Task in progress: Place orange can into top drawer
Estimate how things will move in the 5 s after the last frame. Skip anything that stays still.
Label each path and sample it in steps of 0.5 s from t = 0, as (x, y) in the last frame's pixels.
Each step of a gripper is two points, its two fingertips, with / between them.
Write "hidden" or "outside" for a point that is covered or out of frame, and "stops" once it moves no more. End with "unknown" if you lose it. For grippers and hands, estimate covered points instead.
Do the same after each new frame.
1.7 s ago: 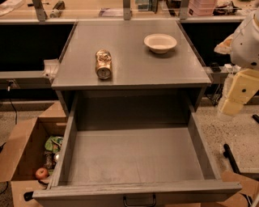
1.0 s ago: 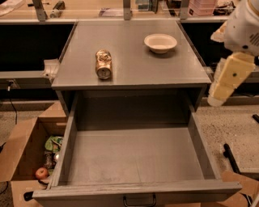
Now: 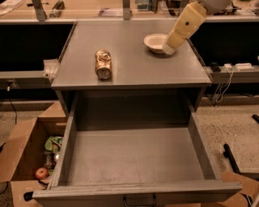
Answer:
robot gripper with yellow fingers: (167, 52)/(179, 18) (165, 50)/(179, 18) (153, 44)/(174, 17) (142, 38)/(168, 17) (132, 39)/(169, 19) (115, 39)/(163, 24) (101, 42)/(148, 33) (91, 46)/(137, 40) (83, 51)/(129, 46) (81, 56)/(123, 51) (89, 61)/(118, 57)

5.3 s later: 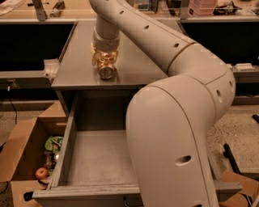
orange can: (105, 64) (104, 60) (106, 58) (105, 66) (103, 75) (103, 96) (107, 114) (111, 123) (115, 132) (117, 142) (117, 145)
robot gripper with yellow fingers: (94, 63)/(115, 60) (92, 58)/(114, 54) (94, 54)/(114, 49) (92, 64)/(111, 58) (91, 74)/(109, 67) (90, 98)/(108, 88) (93, 118)/(110, 107) (98, 126)/(114, 116) (102, 135)/(118, 125) (105, 144)/(120, 134) (105, 147)/(121, 138)

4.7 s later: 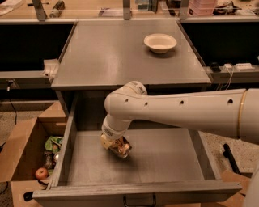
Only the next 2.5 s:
robot gripper with yellow fingers: (105, 147)/(121, 137) (105, 147)/(121, 138) (102, 152)/(124, 135) (98, 157)/(132, 126) (98, 162)/(136, 120) (99, 162)/(136, 117)

